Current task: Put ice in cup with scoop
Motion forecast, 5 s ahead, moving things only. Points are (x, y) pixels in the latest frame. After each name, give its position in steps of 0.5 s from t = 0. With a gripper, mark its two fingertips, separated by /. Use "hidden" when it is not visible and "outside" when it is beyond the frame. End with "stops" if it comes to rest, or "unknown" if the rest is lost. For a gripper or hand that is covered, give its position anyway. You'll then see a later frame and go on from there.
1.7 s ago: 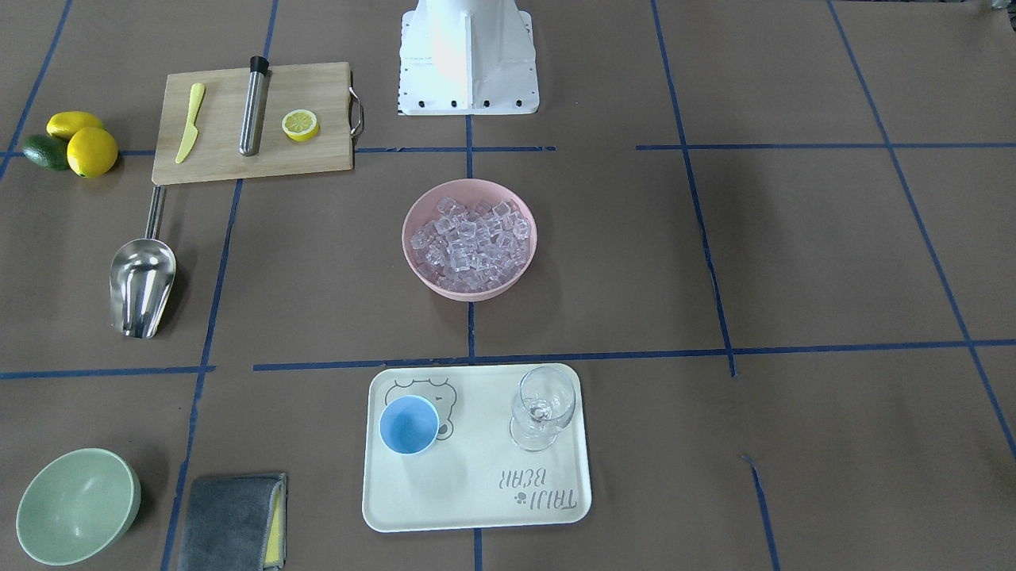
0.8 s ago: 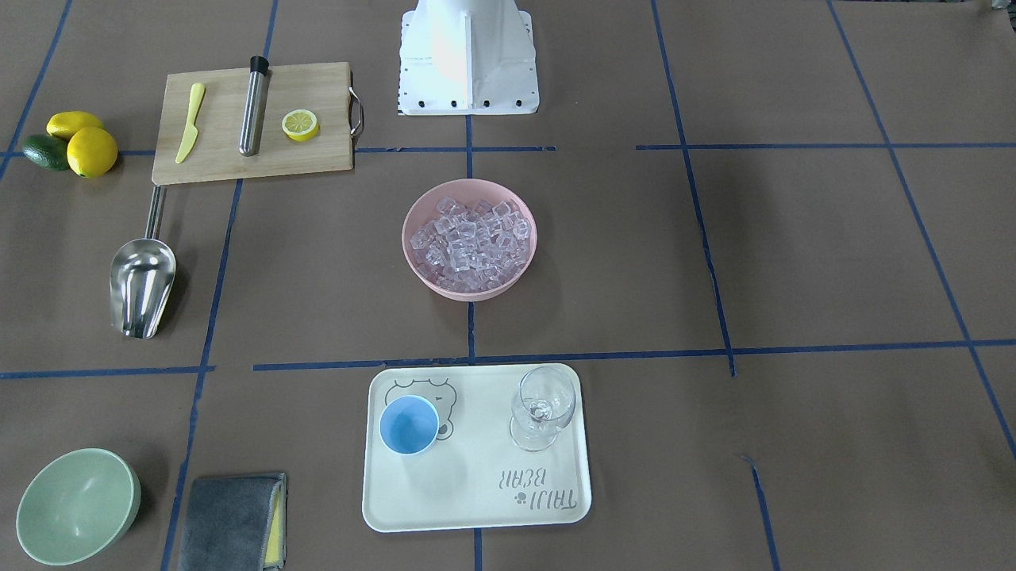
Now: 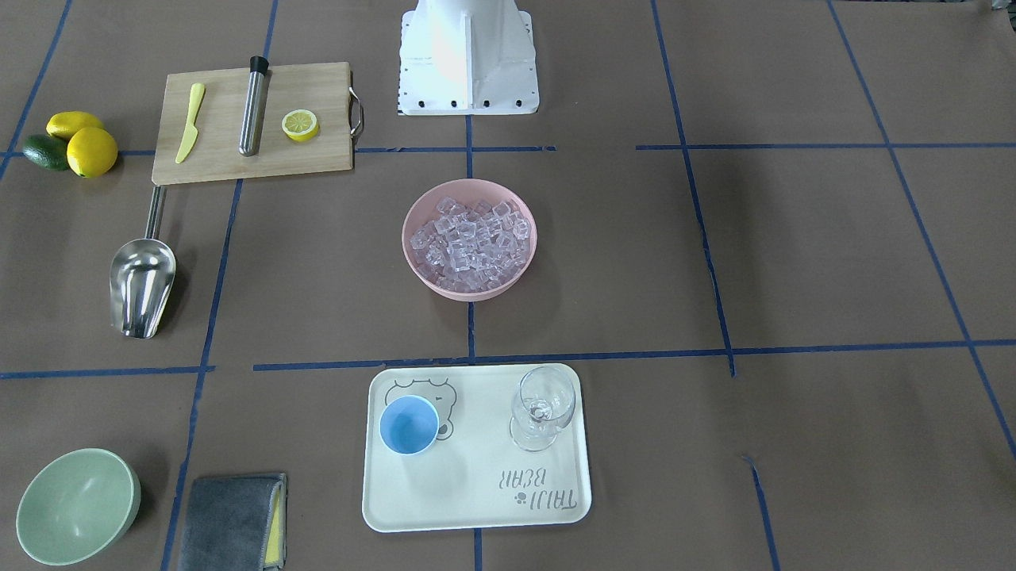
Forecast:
metal scoop: (144, 274) (144, 274) (144, 274) (144, 274) (144, 274) (144, 274) (157, 267) (175, 256) (192, 245) (232, 232) (283, 218)
robot's left gripper: outside (1006, 249)/(947, 230) (855, 250)/(808, 206) (763, 252)/(730, 199) (718, 255)/(691, 202) (715, 255)/(688, 202) (715, 256)/(689, 204) (715, 257)/(689, 204) (696, 264)/(671, 211) (628, 267)/(607, 217) (585, 257)/(569, 209)
robot's right gripper: outside outside (60, 226)/(9, 242) (153, 205)/(101, 213) (199, 204)/(145, 209) (187, 198)/(133, 202) (191, 207)/(147, 210) (183, 213)/(170, 214) (202, 194)/(189, 197) (225, 164)/(212, 170) (259, 154)/(248, 163)

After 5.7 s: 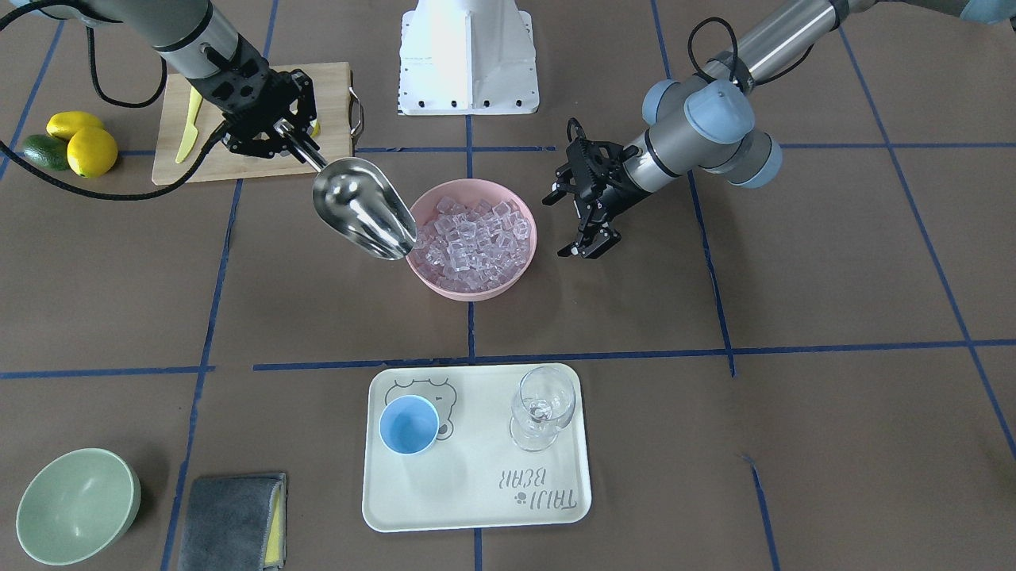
metal scoop: (356, 198) (372, 195) (387, 192) (386, 194) (389, 194) (397, 191) (405, 188) (416, 194) (427, 202) (432, 213) (438, 223)
robot's right gripper: (316, 149)/(305, 159) (328, 145)/(317, 155) (319, 144)/(309, 154) (305, 145)/(296, 155) (315, 144)/(308, 155) (324, 139)/(317, 149) (335, 141)/(330, 152) (345, 147)/(340, 158) (360, 166)/(355, 177) (357, 185)/(351, 195) (361, 192)/(355, 203)

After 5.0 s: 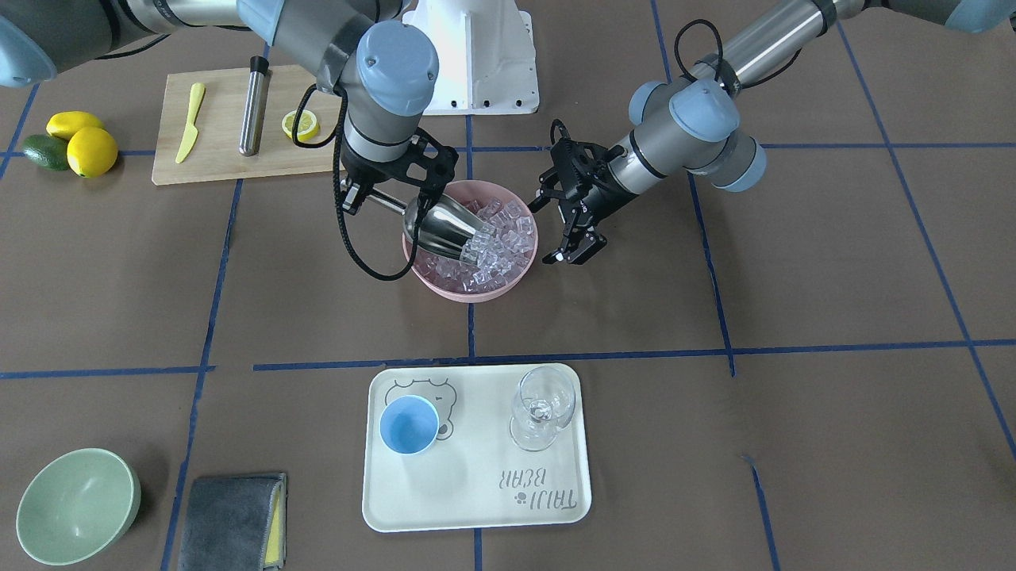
metal scoop: (438, 224) (441, 227) (445, 231) (450, 234) (457, 234) (460, 227) (440, 251) (412, 290) (383, 329) (369, 342) (363, 342)
portion of clear ice cubes: (483, 247) (485, 249) (486, 251) (484, 251) (478, 250) (474, 243) (452, 268) (422, 307) (392, 346) (378, 360) (373, 360)
robot's left gripper: (546, 266)/(530, 218) (547, 266)/(530, 218) (550, 268)/(533, 220) (553, 271)/(535, 222) (555, 273)/(537, 224) (556, 274)/(538, 225) (558, 275)/(539, 226) (566, 279)/(546, 230) (576, 285)/(555, 237) stops
robot's right gripper: (361, 192)/(355, 203) (369, 198)/(363, 210) (375, 206)/(368, 217) (387, 208)/(380, 218) (393, 209)/(386, 219) (399, 202)/(392, 213) (380, 187)/(371, 197) (357, 215)/(345, 224) (350, 260)/(337, 268) (331, 264)/(316, 271) (318, 257)/(304, 265)

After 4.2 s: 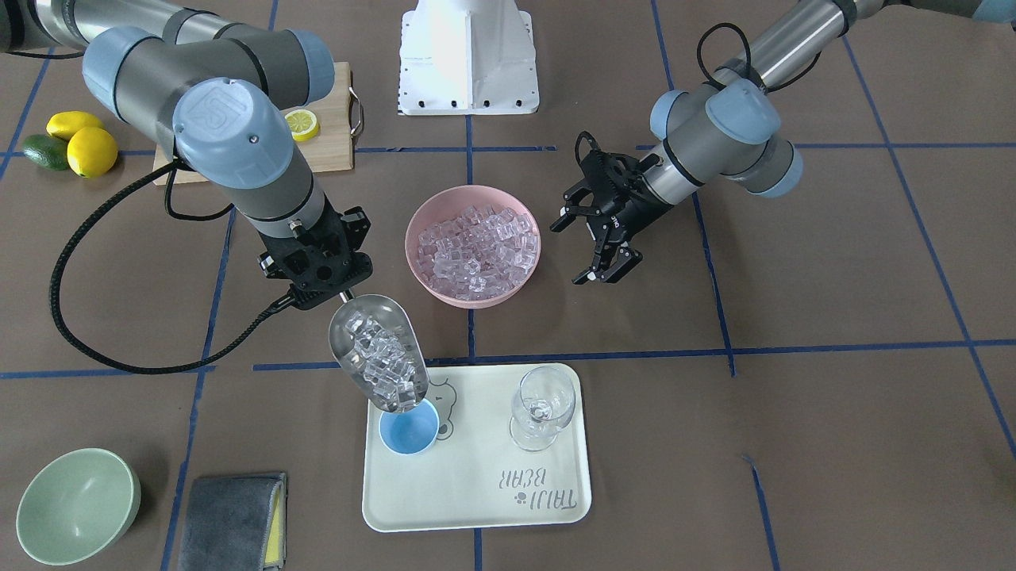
metal scoop: (373, 343) (367, 342) (361, 341) (354, 341) (348, 339) (333, 338) (313, 339) (251, 328) (200, 312) (190, 297) (180, 282)
portion of clear ice cubes: (381, 360) (376, 360) (371, 360) (372, 369) (397, 409) (408, 427) stops
robot's left gripper: (578, 286)/(556, 238) (580, 288)/(558, 239) (584, 288)/(562, 241) (585, 288)/(563, 240) (584, 287)/(563, 239) (585, 287)/(563, 239) (587, 288)/(565, 240) (609, 299)/(584, 251) (655, 311)/(624, 263) (697, 300)/(668, 247) (701, 297)/(674, 244)
robot's right gripper: (343, 265)/(329, 272) (325, 260)/(311, 268) (317, 256)/(302, 263) (296, 248)/(281, 256) (282, 243)/(267, 253) (264, 242)/(249, 253) (261, 238)/(246, 247) (242, 233)/(225, 237) (223, 237)/(207, 236) (215, 218)/(201, 217) (206, 206)/(193, 206)

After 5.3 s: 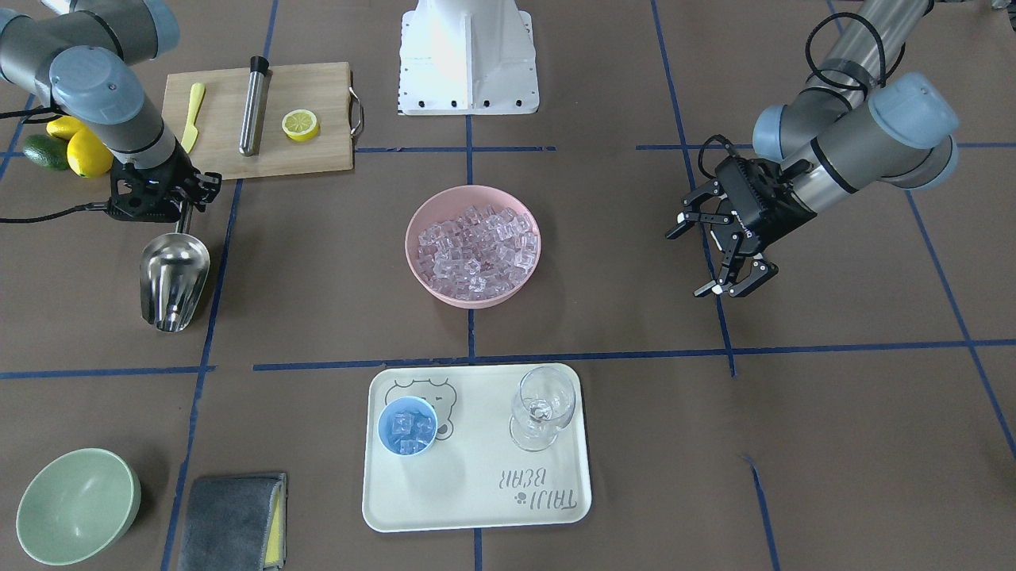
robot's left gripper: (701, 297)/(673, 244) (700, 297)/(673, 244) (707, 299)/(678, 246) (784, 312)/(744, 263) (907, 286)/(856, 248) outside/(961, 247) outside outside outside outside outside
robot's right gripper: (203, 208)/(190, 207) (205, 208)/(189, 207) (222, 202)/(171, 200) (197, 188)/(138, 184) (117, 193)/(59, 184) (7, 219)/outside outside outside outside outside outside

